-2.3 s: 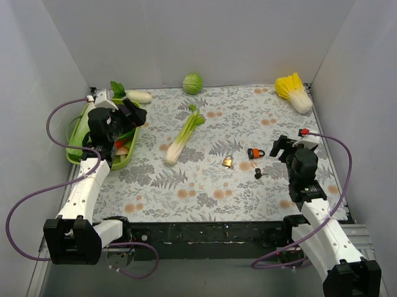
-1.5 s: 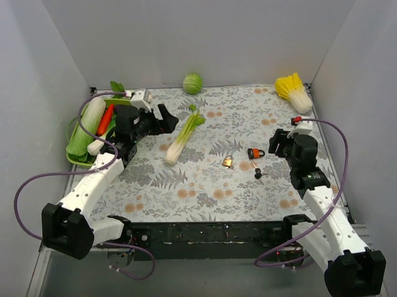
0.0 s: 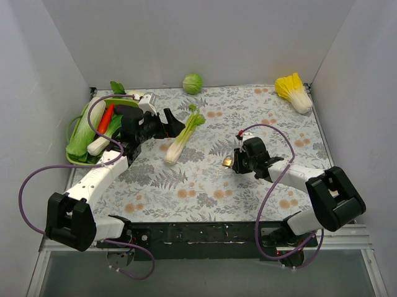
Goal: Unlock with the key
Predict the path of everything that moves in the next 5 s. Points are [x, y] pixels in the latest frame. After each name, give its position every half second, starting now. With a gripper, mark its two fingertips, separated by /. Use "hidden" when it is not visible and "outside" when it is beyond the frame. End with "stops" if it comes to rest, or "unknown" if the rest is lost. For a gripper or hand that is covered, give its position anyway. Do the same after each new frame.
small silver key: [230, 167] [230, 167] [232, 164] [223, 160] [218, 157] [219, 155] [218, 155] [218, 155] [219, 158] hidden hidden
robot's left gripper: [167, 125]/[185, 125] [167, 125]/[185, 125] [167, 123]/[185, 124] [184, 126]/[196, 133] [199, 140]/[207, 146] [206, 152]/[214, 155] [214, 158]/[218, 159] [216, 158]/[218, 159] [217, 159]/[218, 160] [212, 155]/[213, 156] [211, 165]/[212, 166]
robot's right gripper: [233, 167]/[236, 167] [230, 166]/[234, 166] [233, 164]/[233, 164] [227, 155]/[227, 155] [220, 157]/[220, 157] [223, 153]/[223, 153] [221, 154]/[221, 154] [219, 155]/[219, 155] [220, 154]/[220, 154] [223, 149]/[235, 145] [219, 156]/[228, 158]

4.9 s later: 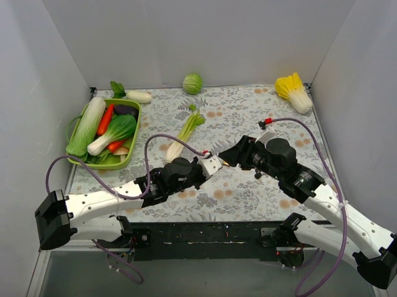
small silver key: hidden hidden [215, 183] [217, 186] [219, 187] [219, 187] [218, 187] [218, 188] [218, 188] [211, 196] [206, 200]
robot's left gripper: [212, 167]/[213, 168] [216, 177]/[216, 179] [213, 182]/[213, 183] [214, 182]/[214, 184] [215, 184]/[215, 186] [215, 184]/[216, 186] [216, 183]/[216, 184] [215, 182]/[216, 184] [210, 175]/[217, 196] [185, 154]/[203, 166] [183, 164]/[198, 165]
robot's right gripper: [219, 154]/[228, 155] [220, 162]/[229, 165] [222, 172]/[225, 174] [219, 181]/[221, 182] [218, 181]/[220, 183] [217, 183]/[219, 184] [217, 186]/[218, 187] [216, 186]/[217, 186] [217, 185]/[217, 185] [221, 179]/[221, 179] [211, 203]/[216, 198]

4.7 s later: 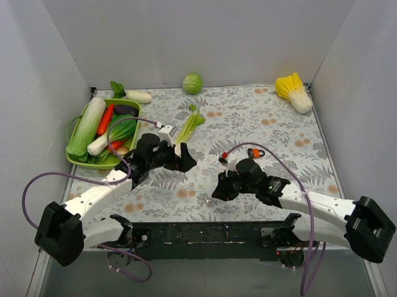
small silver key: [207, 200] [206, 200] [208, 199] [210, 191] [211, 182] [212, 180] [213, 180] [214, 178] [212, 182] [212, 183] hidden
robot's left gripper: [180, 158]/[197, 162] [183, 174]/[197, 172] [184, 173]/[198, 171] [191, 177]/[201, 174] [203, 182]/[208, 179] [209, 179]/[211, 177] [212, 177]/[213, 176] [214, 173]/[215, 173] [212, 178]/[212, 179] stops
robot's right gripper: [212, 195]/[214, 193] [210, 203]/[215, 197] [209, 199]/[209, 199] [210, 186]/[210, 186] [213, 181]/[213, 181] [214, 180]/[214, 180] [214, 181]/[214, 181] [213, 182]/[223, 170] [212, 186]/[216, 178] [209, 186]/[211, 183] [209, 184]/[209, 184]

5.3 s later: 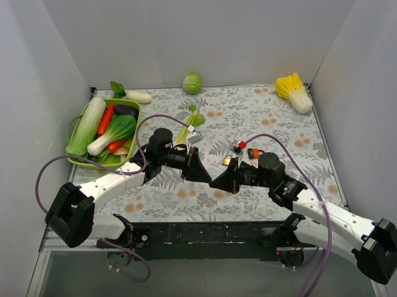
brass padlock: [228, 161] [228, 161] [228, 161] hidden hidden hidden [209, 157] [210, 151] [209, 149] stops
small silver key: hidden [218, 171] hidden hidden hidden hidden [249, 166] [226, 170] [214, 160] [210, 158] [209, 157]
robot's left gripper: [212, 180]/[212, 181] [205, 156]/[214, 165] [212, 159]/[228, 164] [219, 156]/[232, 164] [219, 157]/[230, 163] [223, 158]/[229, 162] [208, 158]/[214, 157] [207, 154]/[212, 152] [207, 151]/[212, 149] stops
robot's right gripper: [209, 184]/[209, 184] [221, 174]/[221, 174] [248, 156]/[248, 156] [251, 159]/[251, 159] [249, 164]/[249, 164] [249, 164]/[249, 164] [249, 170]/[249, 170] [226, 174]/[226, 174] [215, 163]/[215, 163] [211, 162]/[211, 162] [209, 161]/[209, 161]

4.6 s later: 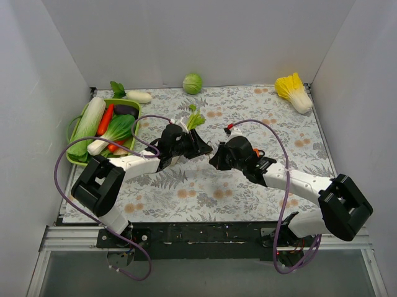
small silver key: [209, 158] [208, 157] [208, 156] [208, 156] [208, 156] [208, 156] [209, 156] [209, 156] [209, 154] [209, 152] [209, 150]
robot's right gripper: [210, 161]/[210, 161] [209, 161]/[209, 161] [209, 160]/[209, 160] [209, 159]/[209, 159] [209, 160]/[209, 160] [209, 161]/[209, 161] [210, 160]/[210, 160] [210, 160]/[210, 160] [210, 158]/[210, 158] [210, 155]/[210, 155] [210, 153]/[210, 153]

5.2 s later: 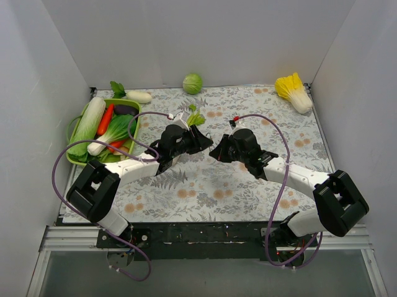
brass padlock: [208, 141] [209, 140] [210, 139] [213, 138] [213, 137] [214, 137] [216, 139] [218, 140] [220, 137] stops
robot's left gripper: [207, 143]/[212, 142] [207, 142]/[213, 140] [208, 142]/[214, 140] [211, 141]/[217, 139] [212, 139]/[218, 139] [213, 140]/[219, 140] [215, 141]/[221, 141] [217, 143]/[223, 143] [220, 140]/[225, 141] stops
robot's right gripper: [211, 153]/[211, 153] [211, 151]/[211, 151] [211, 151]/[211, 151] [214, 149]/[214, 149] [216, 148]/[216, 148] [216, 148]/[216, 148] [218, 146]/[218, 146] [220, 148]/[220, 148] [222, 145]/[222, 145] [224, 146]/[224, 146] [225, 145]/[226, 145]

